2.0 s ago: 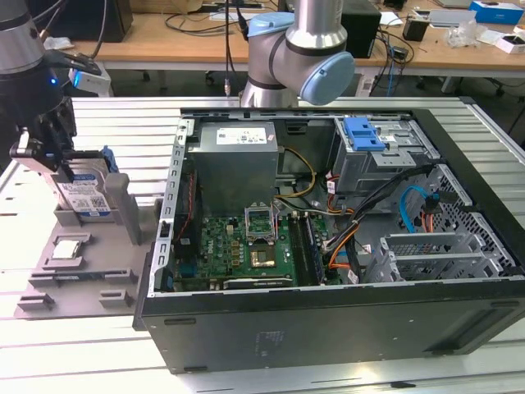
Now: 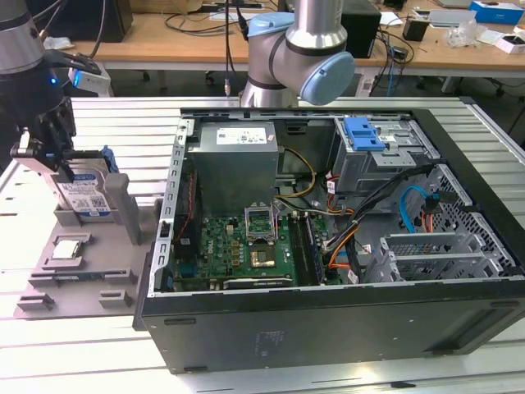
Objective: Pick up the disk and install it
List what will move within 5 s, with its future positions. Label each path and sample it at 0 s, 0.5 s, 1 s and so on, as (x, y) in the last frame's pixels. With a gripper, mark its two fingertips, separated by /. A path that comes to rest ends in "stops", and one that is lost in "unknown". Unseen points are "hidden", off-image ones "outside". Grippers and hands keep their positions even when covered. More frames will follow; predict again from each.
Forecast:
hard disk in blue caddy: (83, 187) (82, 184) (81, 180) (78, 173) (76, 166) (73, 159) (71, 151) (69, 144) (66, 136) (63, 130) (61, 121)
gripper: (74, 170)/(69, 182) (74, 168)/(68, 180) (71, 163)/(66, 175) (68, 154)/(62, 166) (66, 149)/(60, 161) (63, 144)/(57, 156) (61, 137)/(54, 149) (56, 125)/(49, 136) (51, 115)/(44, 126) (48, 108)/(41, 119) (44, 98)/(36, 110)

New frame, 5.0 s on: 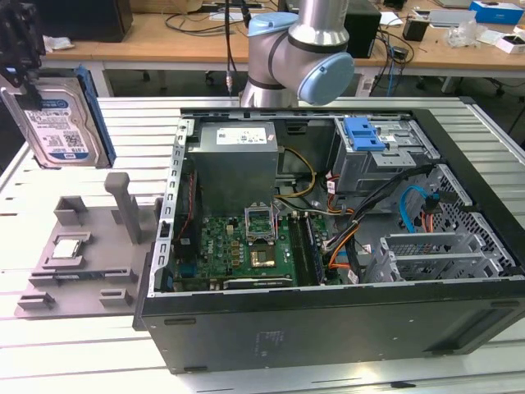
hard disk in blue caddy: (61, 121) (58, 114) (54, 105) (51, 96) (47, 89) (43, 81) (38, 68) (34, 57) (30, 47) (26, 34) (21, 23)
gripper: (44, 98)/(36, 110) (41, 91)/(33, 102) (37, 82)/(28, 93) (33, 73)/(24, 84) (29, 65)/(20, 76) (25, 55)/(16, 66) (18, 40)/(8, 50) (14, 30)/(3, 40) (9, 20)/outside (3, 8)/outside outside

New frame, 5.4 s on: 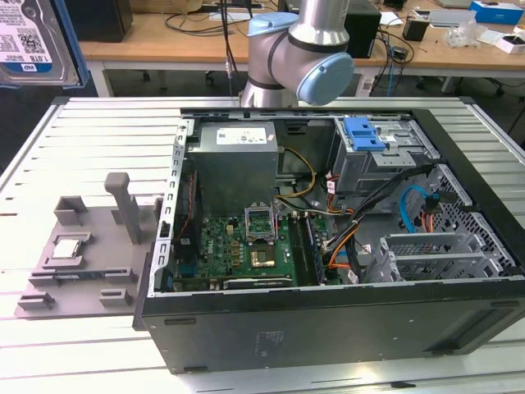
hard disk in blue caddy: (18, 16) (12, 6) (12, 2) (18, 5) (25, 8) (27, 8) (28, 7) (34, 7) (44, 7) (68, 7) (89, 8)

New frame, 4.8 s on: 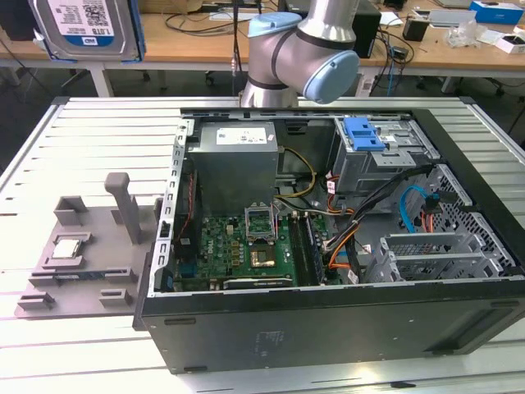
hard disk in blue caddy: (83, 7) (98, 10) (112, 13) (127, 18) (142, 23) (156, 28) (170, 34) (181, 39) (196, 43) (218, 45) (240, 46)
gripper: outside outside outside outside outside outside outside outside/(165, 5) (184, 5)/(182, 14) (209, 8)/(208, 17) (233, 9)/(234, 18)

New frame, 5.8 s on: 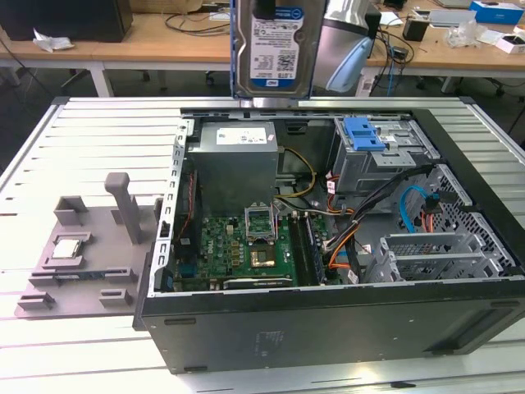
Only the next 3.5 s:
hard disk in blue caddy: (274, 48) (285, 49) (296, 49) (307, 49) (315, 51) (318, 56) (320, 61) (322, 65)
gripper: (268, 10)/(270, 19) (283, 10)/(286, 19) (306, 11)/(310, 20) (308, 11)/(312, 20) (309, 12)/(313, 21) (311, 16)/(315, 25) (313, 21)/(317, 31) (315, 26)/(320, 37)

